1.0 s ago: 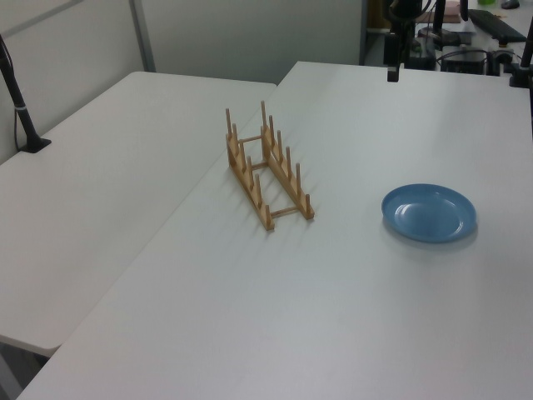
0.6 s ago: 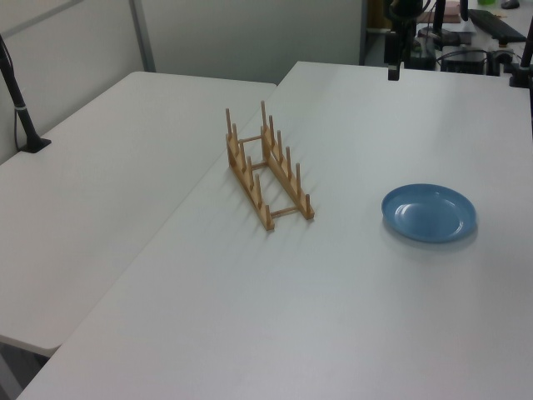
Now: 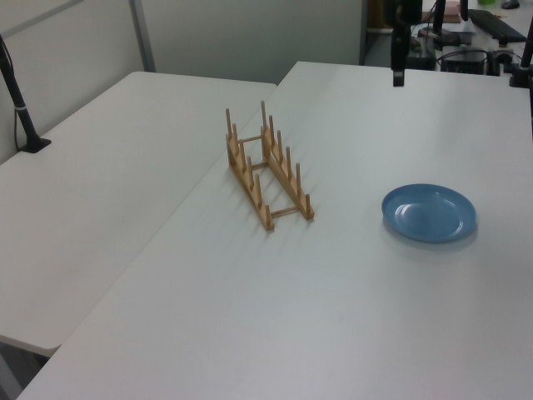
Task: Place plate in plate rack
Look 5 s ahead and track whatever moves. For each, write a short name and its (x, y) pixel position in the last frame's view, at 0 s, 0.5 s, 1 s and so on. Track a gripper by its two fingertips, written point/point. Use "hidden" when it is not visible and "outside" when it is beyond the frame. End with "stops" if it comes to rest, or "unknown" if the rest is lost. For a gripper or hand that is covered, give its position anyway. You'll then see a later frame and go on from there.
blue plate: (429, 213) (429, 213) (429, 213) (427, 214) (399, 179) (334, 125) (285, 97) (263, 95) (262, 122) (270, 137) (270, 137)
gripper: (402, 71)/(400, 88) (403, 131)/(417, 146) (404, 177)/(415, 187) (409, 191)/(410, 192) (387, 156)/(388, 156) (343, 90)/(342, 91) (306, 57)/(305, 58) (297, 69)/(295, 70) (291, 91)/(290, 92) (298, 85)/(282, 105) (307, 75)/(283, 97)

